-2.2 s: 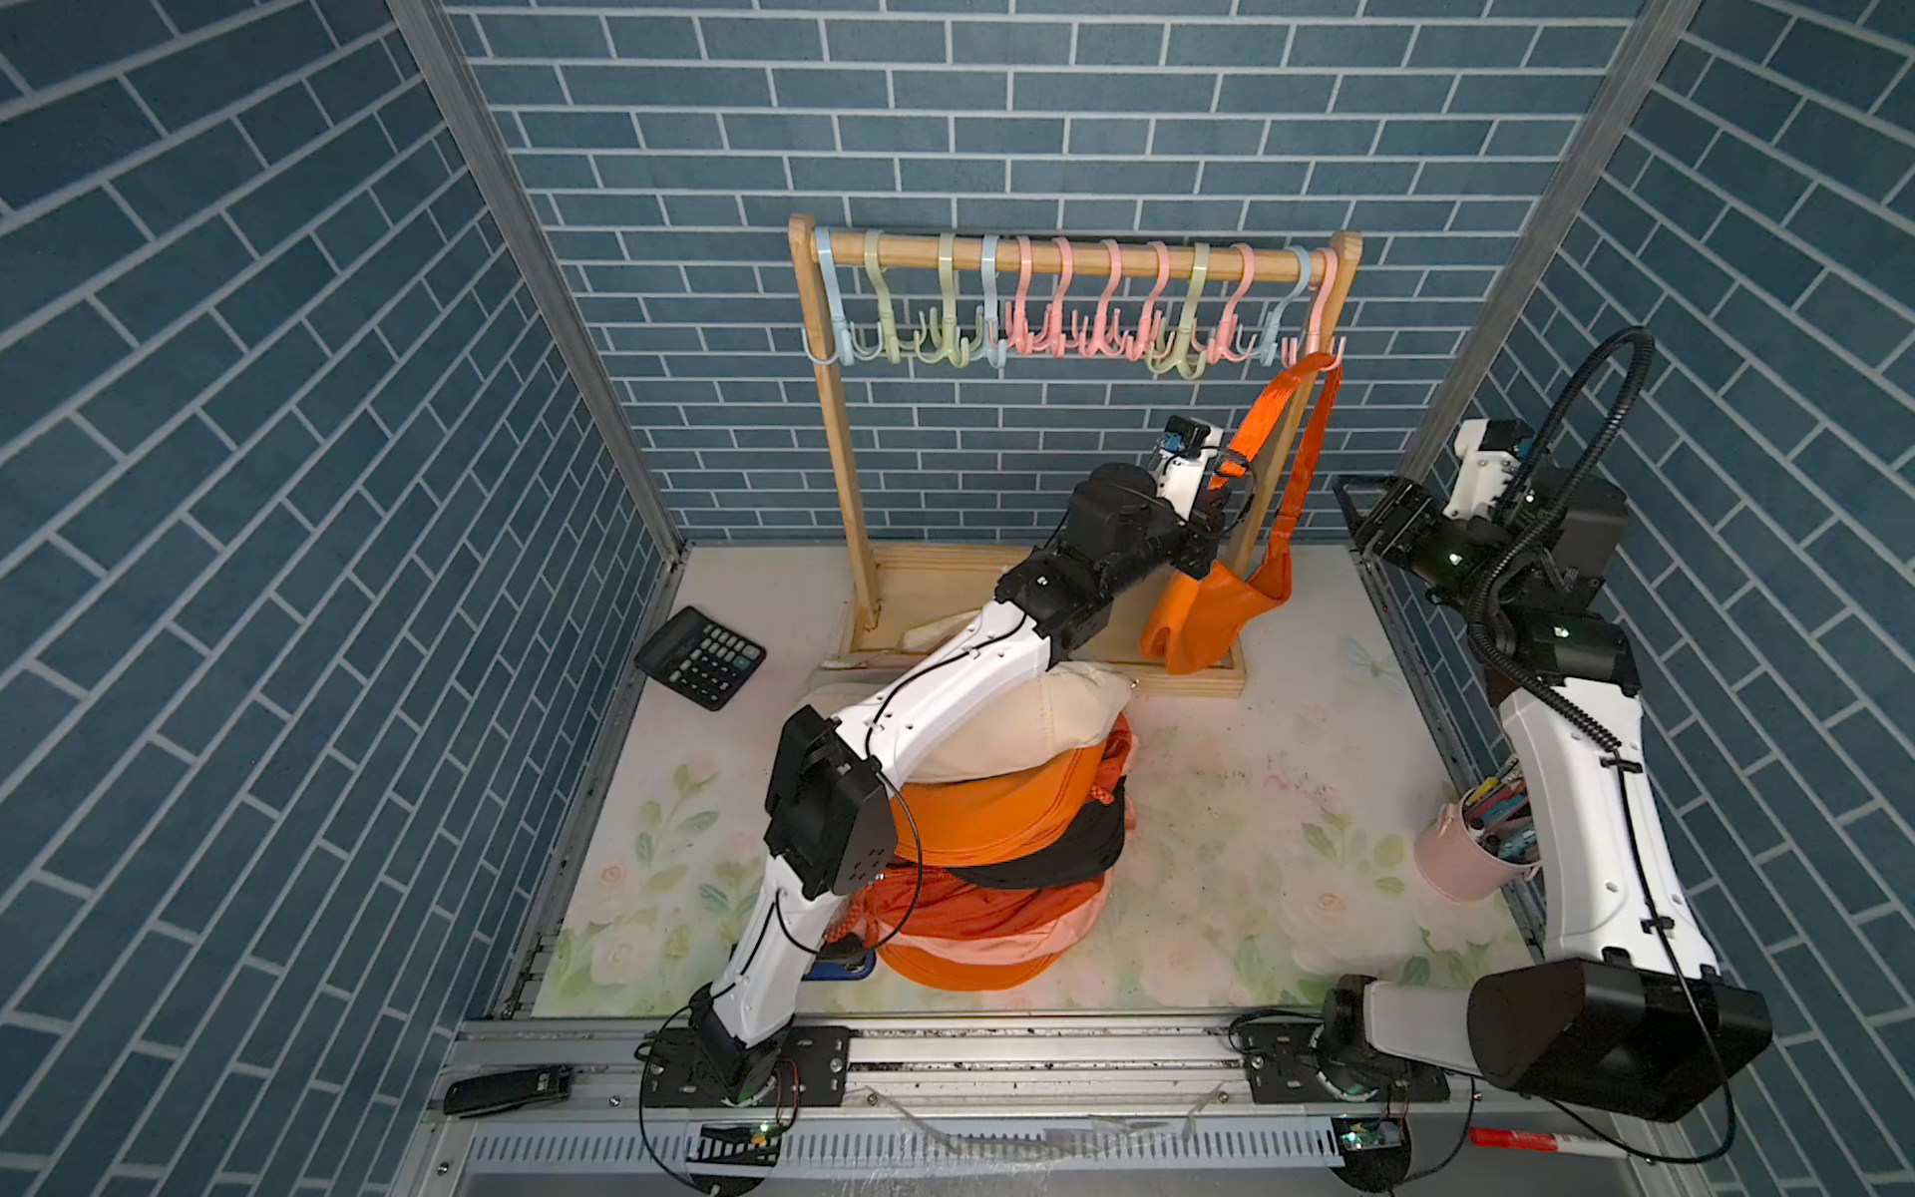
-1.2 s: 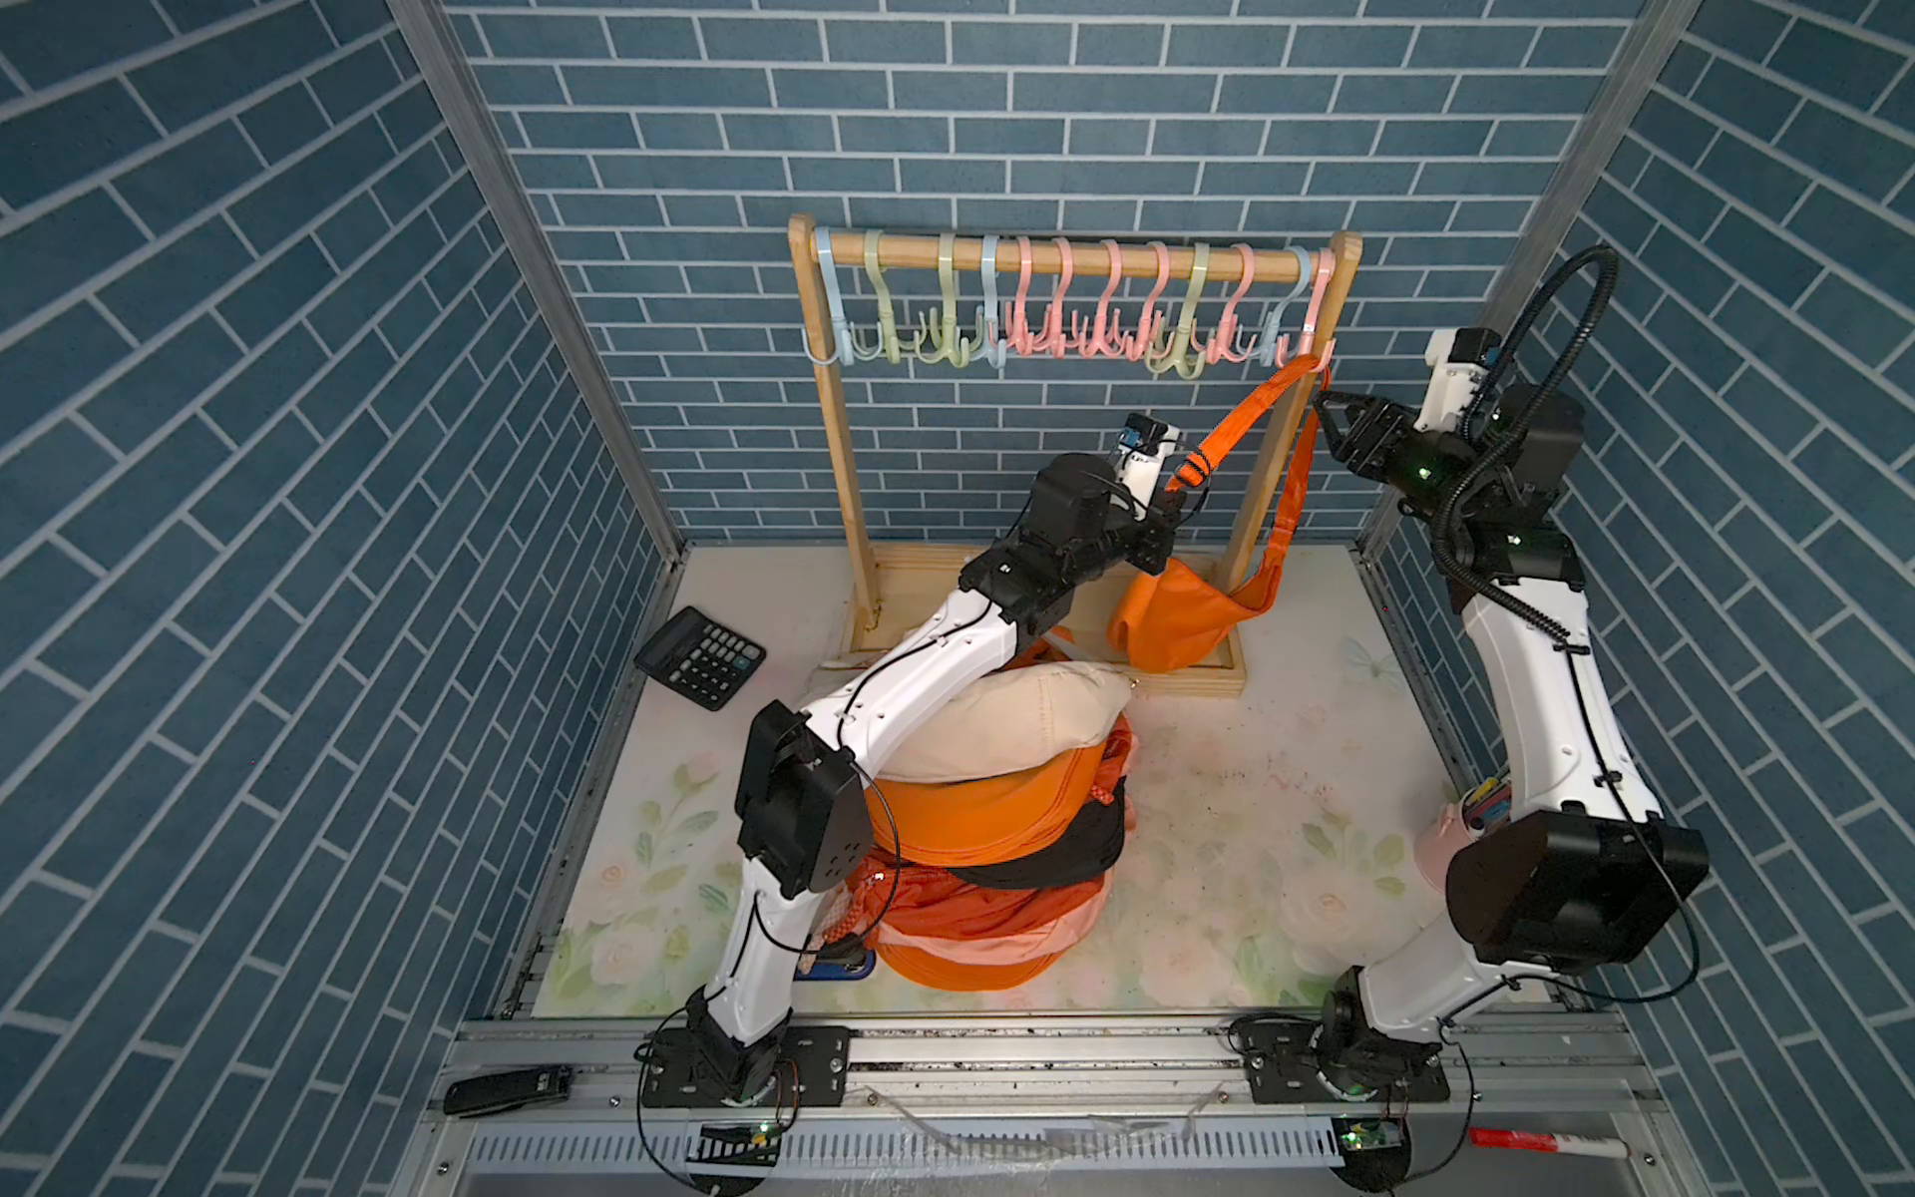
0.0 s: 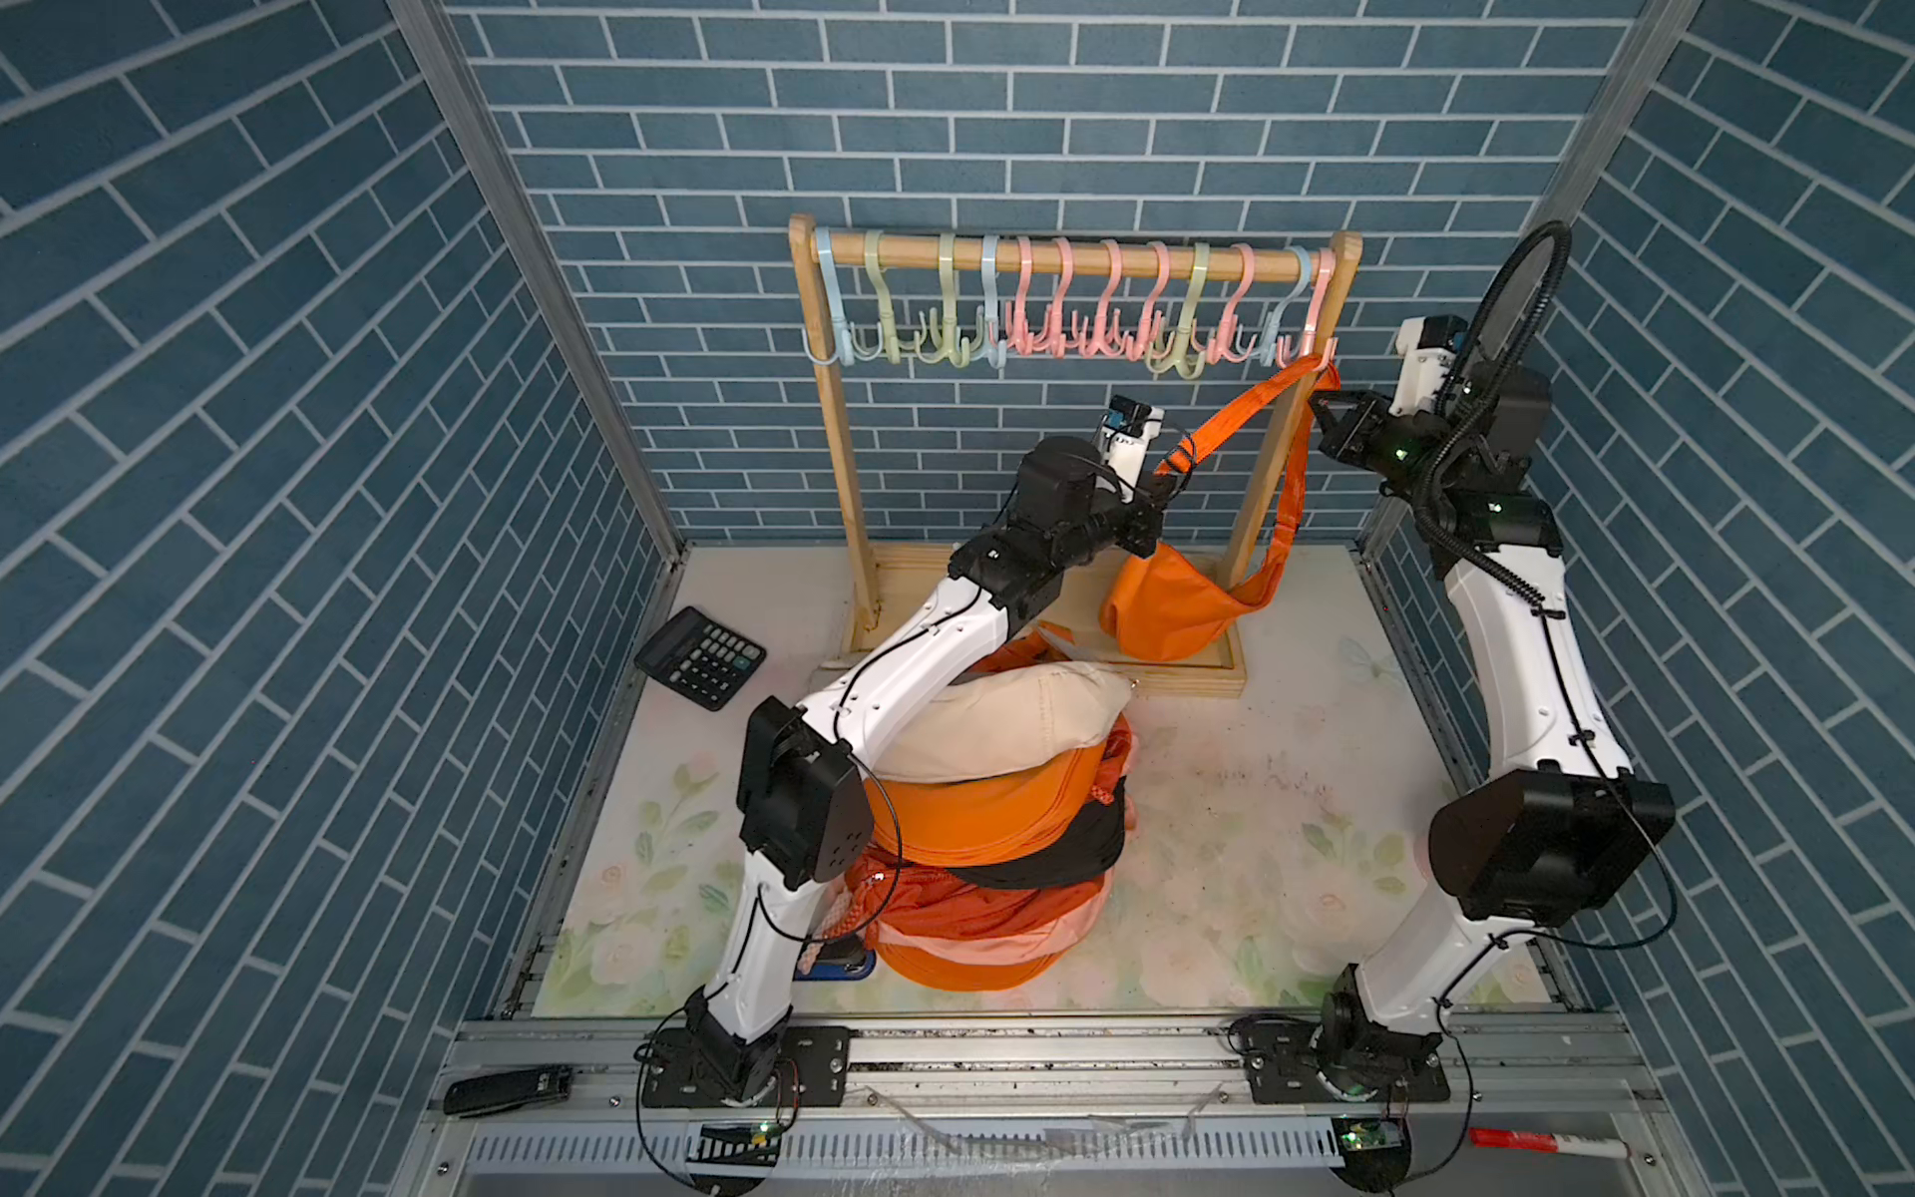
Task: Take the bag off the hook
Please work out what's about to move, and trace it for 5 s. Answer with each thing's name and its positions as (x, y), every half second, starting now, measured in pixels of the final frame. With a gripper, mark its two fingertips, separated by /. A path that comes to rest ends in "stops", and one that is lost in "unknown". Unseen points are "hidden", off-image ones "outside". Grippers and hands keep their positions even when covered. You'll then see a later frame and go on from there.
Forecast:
orange sling bag: (1185, 590) (1203, 560) (1173, 572) (1180, 566) (1188, 561) (1197, 558) (1205, 586) (1186, 634) (1103, 677) (1019, 719) (971, 742)
left gripper: (1170, 494)/(1158, 506) (1188, 458)/(1176, 470) (1191, 446)/(1179, 458) (1194, 441)/(1182, 453) (1197, 435)/(1185, 447) (1202, 428)/(1190, 440) (1192, 449)/(1180, 464) (1143, 504)/(1132, 522) (1041, 540)/(1031, 557) (938, 577)/(931, 592) (880, 605)/(874, 620)
right gripper: (1313, 395)/(1317, 413) (1322, 362)/(1326, 377) (1311, 398)/(1313, 413) (1316, 393)/(1319, 408) (1321, 387)/(1324, 402) (1338, 381)/(1341, 396) (1402, 384)/(1405, 400) (1430, 399)/(1433, 417) (1296, 421)/(1300, 437) (1161, 442)/(1166, 458) (1076, 469)/(1082, 483)

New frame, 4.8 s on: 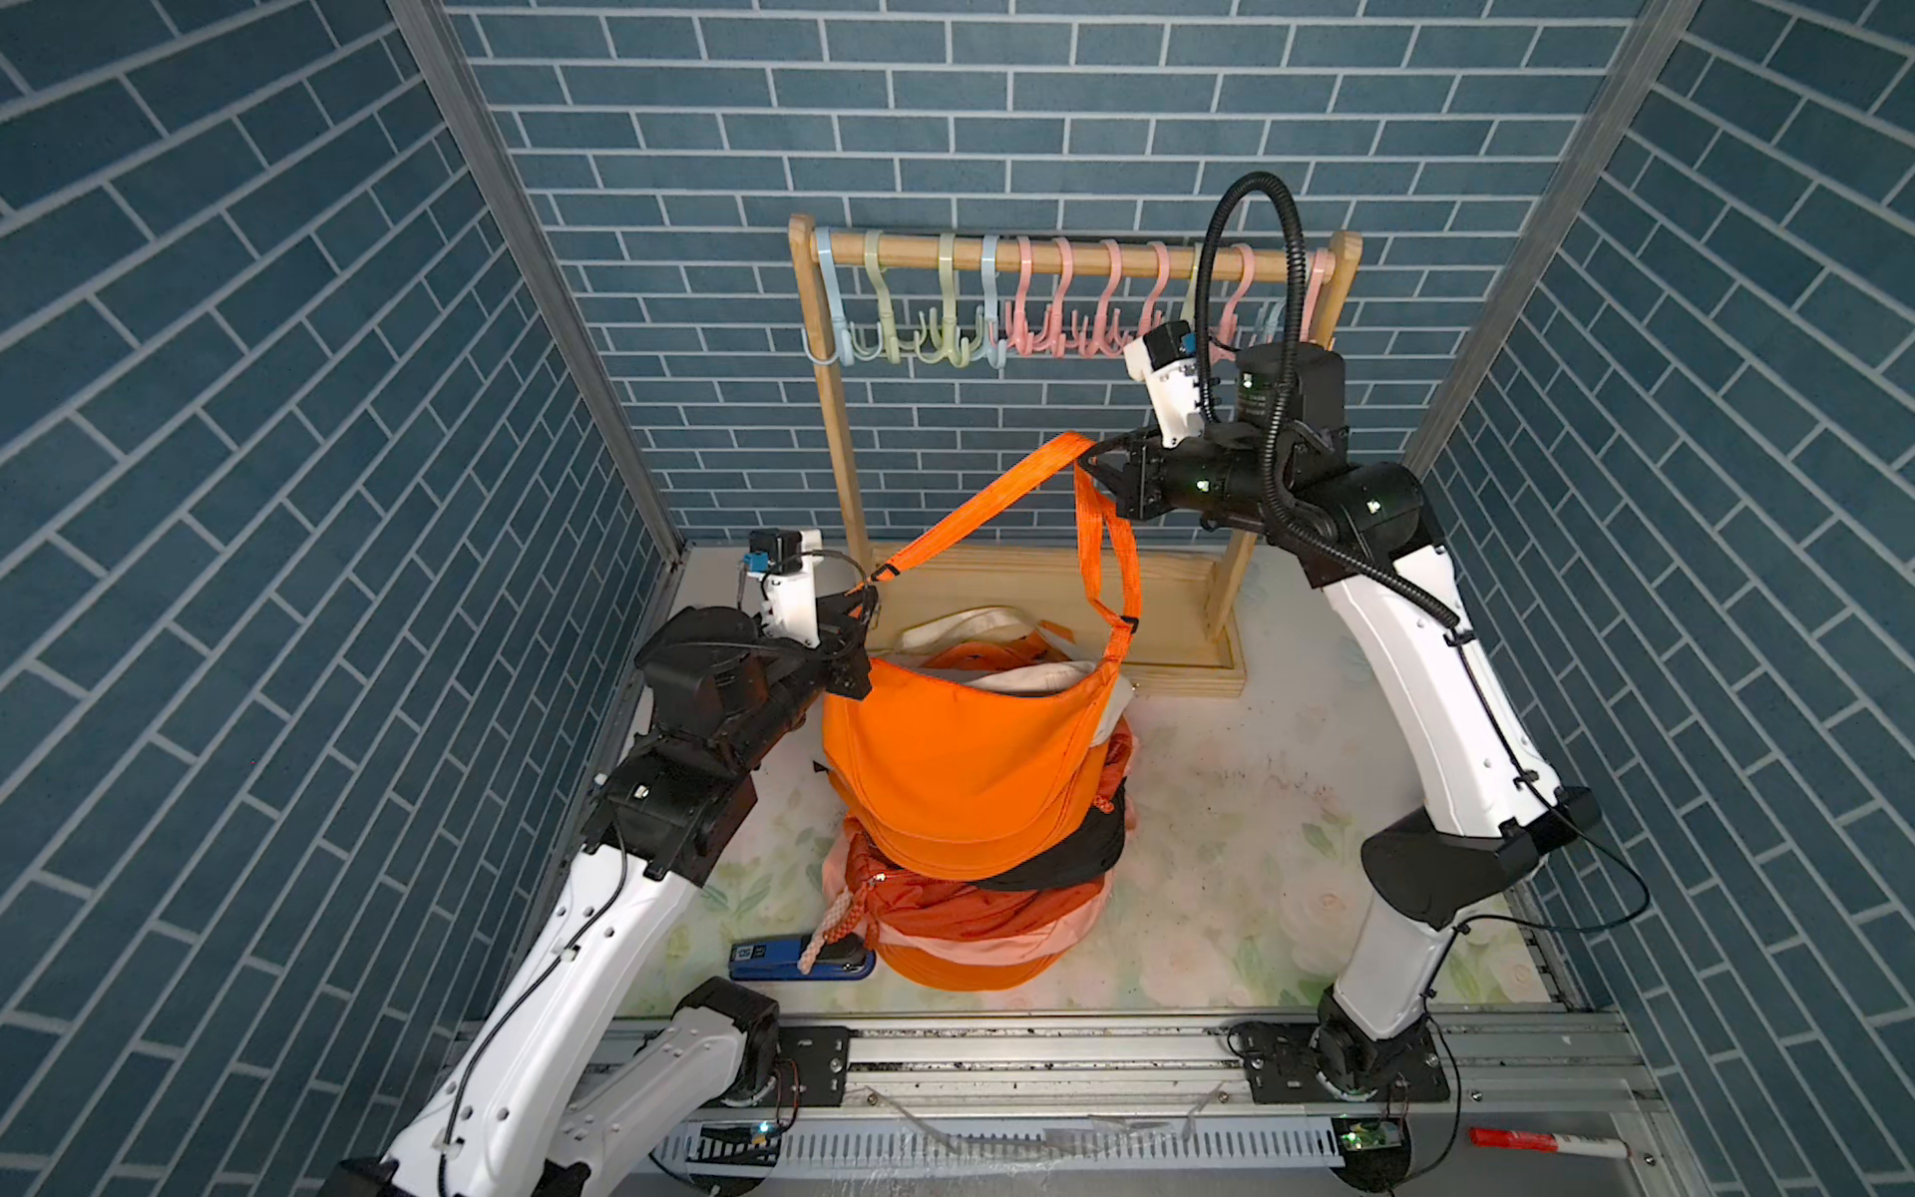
orange sling bag: (969, 745) (974, 738) (979, 730) (980, 726) (978, 724) (977, 719) (971, 711) stops
left gripper: (877, 598)/(871, 613) (884, 616)/(878, 631) (892, 633)/(886, 648) (888, 628)/(890, 658) (876, 610)/(886, 660) (853, 622)/(856, 667) (831, 683)/(830, 715) (827, 704)/(821, 728) stops
right gripper: (1080, 455)/(1086, 470) (1069, 490)/(1075, 503) (1058, 525)/(1064, 537) (1056, 540)/(1068, 561) (1088, 542)/(1106, 577) (1217, 569)/(1220, 612) (1273, 683)/(1264, 722) (1281, 719)/(1270, 756) (1284, 726)/(1272, 762) (1284, 713)/(1272, 751) (1284, 700)/(1272, 739)

